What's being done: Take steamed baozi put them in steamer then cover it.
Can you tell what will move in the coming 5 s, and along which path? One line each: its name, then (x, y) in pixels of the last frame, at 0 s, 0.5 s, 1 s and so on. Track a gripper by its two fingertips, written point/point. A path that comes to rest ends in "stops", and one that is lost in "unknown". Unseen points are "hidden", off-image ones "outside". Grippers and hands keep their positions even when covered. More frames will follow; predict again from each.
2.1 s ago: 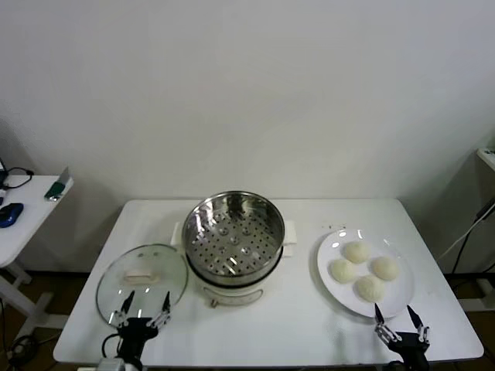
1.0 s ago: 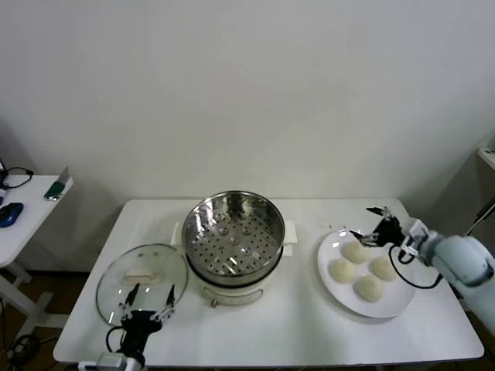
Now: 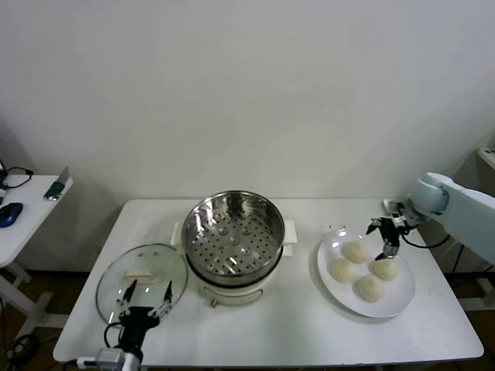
white baozi: (356, 252) (355, 250) (353, 249) (352, 247) (310, 233) (269, 218) (246, 215) (237, 220) stops
robot's right gripper: (365, 235)/(372, 261) (355, 239)/(360, 264) (352, 239)/(356, 261) (351, 234)/(354, 252) (306, 186)/(320, 204) (247, 203)/(269, 212) (228, 218)/(249, 222) (223, 216)/(247, 220) (233, 201)/(260, 210) (316, 198)/(332, 225) (350, 246)/(357, 275)

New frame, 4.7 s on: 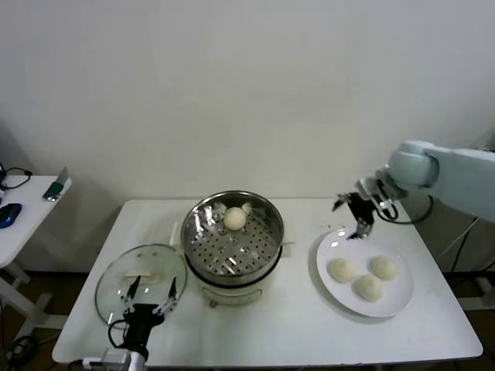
white baozi: (342, 271) (342, 271) (342, 271) (341, 270) (341, 266) (328, 234) (278, 213) (225, 219) (211, 234) (208, 238) (208, 238)
robot's right gripper: (339, 220)/(349, 249) (354, 253)/(358, 282) (347, 256)/(349, 284) (340, 257)/(342, 281) (340, 258)/(341, 279) (329, 222)/(332, 243) (266, 194)/(269, 217) (219, 212)/(222, 235) (206, 225)/(209, 247) (205, 221)/(210, 249) (264, 202)/(271, 230)

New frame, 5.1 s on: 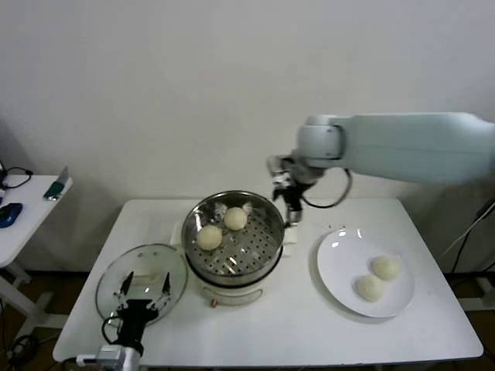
white baozi: (370, 288) (370, 288) (370, 288) (370, 288) (369, 283) (366, 271) (346, 232) (296, 215) (247, 238) (232, 261) (231, 262)
robot's right gripper: (285, 204)/(294, 233) (355, 244)/(364, 275) (372, 266)/(380, 296) (370, 273)/(375, 302) (368, 274)/(373, 301) (363, 267)/(369, 290) (341, 221)/(354, 242) (278, 199)/(302, 214) (230, 236)/(256, 243) (218, 260)/(245, 265) (214, 262)/(245, 268)

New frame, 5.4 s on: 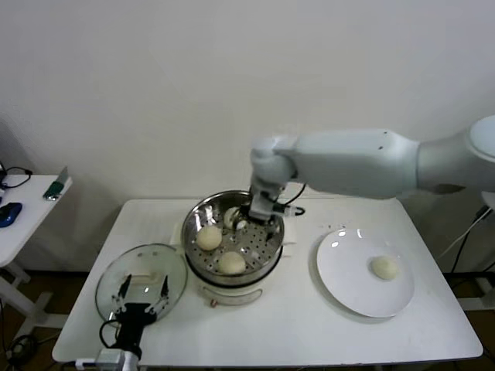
white baozi: (384, 268) (384, 268) (384, 268) (384, 267) (383, 266) (382, 264) (350, 235) (309, 200) (263, 212) (253, 231) (255, 238)
robot's right gripper: (237, 230)/(267, 241) (326, 205)/(346, 229) (378, 235)/(390, 262) (387, 249)/(395, 276) (381, 253)/(389, 279) (380, 254)/(386, 276) (369, 223)/(376, 245) (312, 183)/(319, 207) (263, 201)/(269, 225) (253, 220)/(258, 244) (255, 226)/(261, 250)

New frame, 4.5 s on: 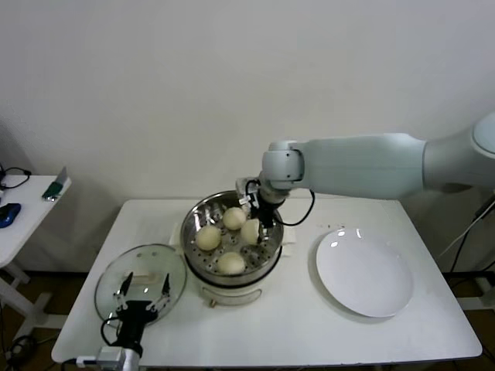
robot's left gripper: (132, 274)/(166, 275) (131, 273)/(166, 275) (131, 273)/(166, 274) (129, 270)/(164, 271) (126, 260)/(161, 262) (120, 253)/(156, 256) (113, 253)/(149, 256) (99, 259)/(130, 268) (114, 271)/(132, 284) (123, 268)/(135, 282) (127, 260)/(136, 276)
robot's right gripper: (253, 220)/(258, 244) (255, 226)/(261, 250) (251, 218)/(257, 246) (255, 176)/(251, 205) (331, 141)/(310, 161) (392, 167)/(364, 178) (404, 230)/(375, 235) (404, 262)/(374, 262) (406, 271)/(376, 270) (408, 275)/(378, 274) (411, 276)/(381, 275)

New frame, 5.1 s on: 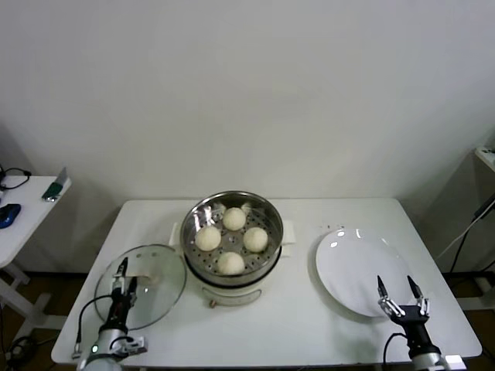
glass lid with white handle: (142, 287) (138, 284) (134, 279) (116, 261) (100, 233) (134, 220) (185, 224) (223, 228) (232, 236) stops
robot's left gripper: (127, 259)/(136, 275) (130, 259)/(135, 268) (131, 259)/(132, 261) (114, 246)/(115, 248) (85, 213)/(87, 214) (113, 192)/(115, 194) (168, 198)/(169, 200) (210, 199)/(211, 201) (224, 206)/(225, 208) (226, 209)/(226, 211) (227, 210)/(227, 212)

